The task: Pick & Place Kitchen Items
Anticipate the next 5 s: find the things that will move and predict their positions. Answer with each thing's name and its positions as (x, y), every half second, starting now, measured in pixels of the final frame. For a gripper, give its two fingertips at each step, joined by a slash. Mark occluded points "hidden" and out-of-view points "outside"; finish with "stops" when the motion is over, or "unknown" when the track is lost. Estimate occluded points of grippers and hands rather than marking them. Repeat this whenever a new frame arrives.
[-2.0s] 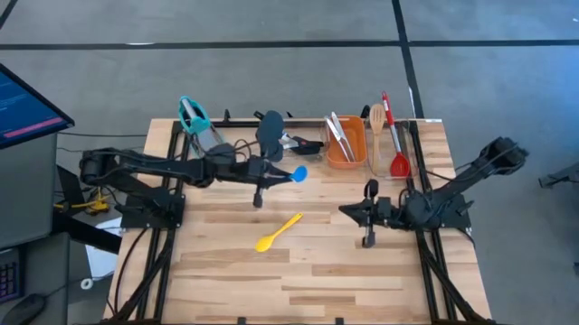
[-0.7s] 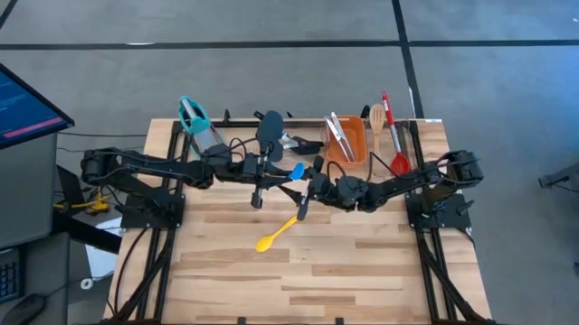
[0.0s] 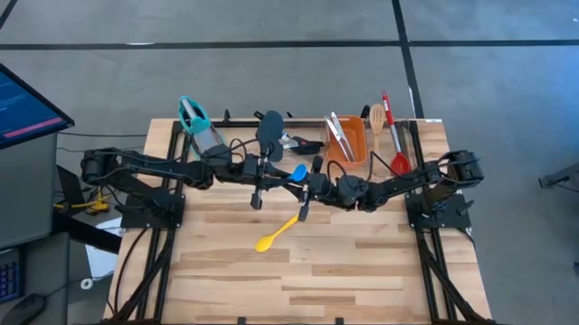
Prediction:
blue spoon: (292, 176) (294, 175) (335, 149) (381, 134) (390, 136) (385, 144) (381, 146) stops
robot's left gripper: (293, 178)/(293, 178) (289, 167)/(289, 173) (271, 164)/(271, 170) (266, 171)/(266, 174) (266, 171)/(266, 174) (266, 170)/(266, 174) (266, 171)/(266, 174) (269, 182)/(269, 186) (271, 222)/(271, 225) (265, 247)/(264, 250) (261, 246)/(261, 249)
robot's right gripper: (280, 182)/(281, 180) (280, 182)/(281, 180) (324, 154)/(325, 152) (380, 141)/(382, 140) (389, 146)/(391, 146) (382, 153)/(388, 152) (362, 151)/(374, 145) (346, 170)/(347, 169) (332, 203)/(332, 203) (302, 225)/(302, 224) (296, 213)/(295, 210)

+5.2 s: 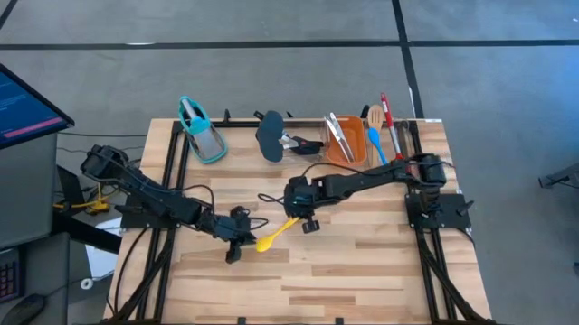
yellow spoon: (276, 234) (276, 234) (278, 231) (287, 229) (289, 228) (287, 228) (289, 228) stops
robot's left gripper: (257, 240)/(256, 243) (254, 246)/(254, 246) (266, 253)/(266, 253) (272, 232)/(272, 232) (269, 225)/(269, 225) (272, 217)/(272, 217) (270, 218)/(270, 218) (270, 219)/(270, 219) (271, 219)/(271, 219) (279, 221)/(279, 221) (291, 228)/(291, 228)
robot's right gripper: (294, 211)/(293, 208) (292, 208)/(291, 205) (291, 204)/(291, 200) (296, 207)/(296, 203) (304, 207)/(303, 204) (306, 208)/(306, 207) (305, 214)/(305, 214) (310, 224)/(311, 219) (310, 240)/(315, 231) (312, 236)/(316, 230) (315, 239)/(318, 233)

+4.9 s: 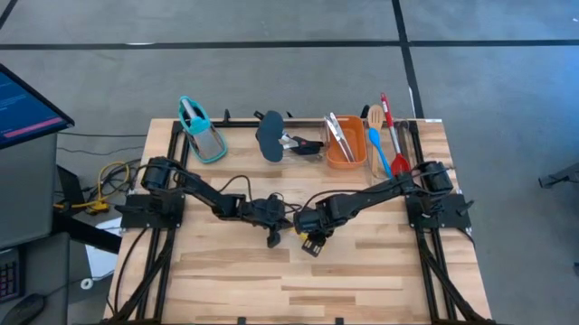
robot's left gripper: (291, 229)/(291, 229) (291, 229)/(291, 229) (290, 229)/(290, 229) (268, 208)/(268, 209) (250, 190)/(250, 190) stops
robot's right gripper: (315, 239)/(319, 233) (312, 239)/(315, 233) (311, 236)/(314, 230) (310, 236)/(313, 229) (305, 228)/(307, 221) (309, 231)/(311, 224) (301, 226)/(303, 219) (299, 238)/(303, 232) (300, 241)/(304, 235) (305, 243)/(307, 240) (306, 242)/(307, 239)

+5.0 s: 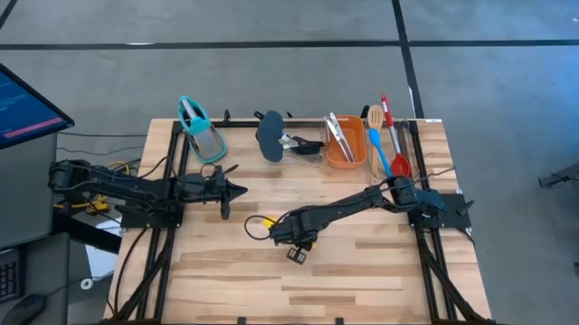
yellow spoon: (287, 233) (289, 214) (330, 179) (371, 145) (389, 134) (386, 139) (384, 143) (384, 144) (384, 146) (384, 148) (389, 152)
robot's left gripper: (248, 190)/(248, 190) (248, 190)/(248, 190) (248, 191)/(248, 191) (248, 191)/(248, 191) (248, 191)/(248, 191) (248, 191)/(248, 191) (248, 190)/(248, 190) (244, 195)/(244, 195) (244, 178)/(244, 178) (232, 163)/(232, 163) (208, 167)/(208, 167)
robot's right gripper: (306, 242)/(307, 239) (311, 221)/(312, 218) (337, 172)/(340, 170) (378, 155)/(381, 154) (391, 155)/(393, 154) (381, 151)/(397, 149) (374, 158)/(376, 157) (357, 164)/(357, 164) (366, 169)/(366, 169) (371, 173)/(371, 173) (379, 169)/(379, 169)

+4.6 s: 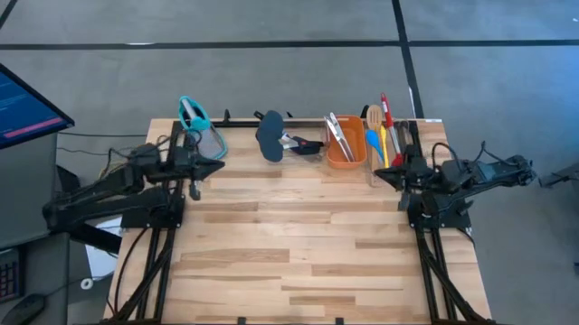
robot's left gripper: (226, 164)/(226, 164) (207, 168)/(207, 168) (207, 168)/(207, 168) (214, 179)/(214, 179) (223, 185)/(223, 186) (227, 191)/(227, 191) stops
robot's right gripper: (374, 172)/(374, 172) (379, 170)/(379, 170) (382, 178)/(382, 178) (375, 182)/(375, 182) (365, 199)/(365, 199) stops

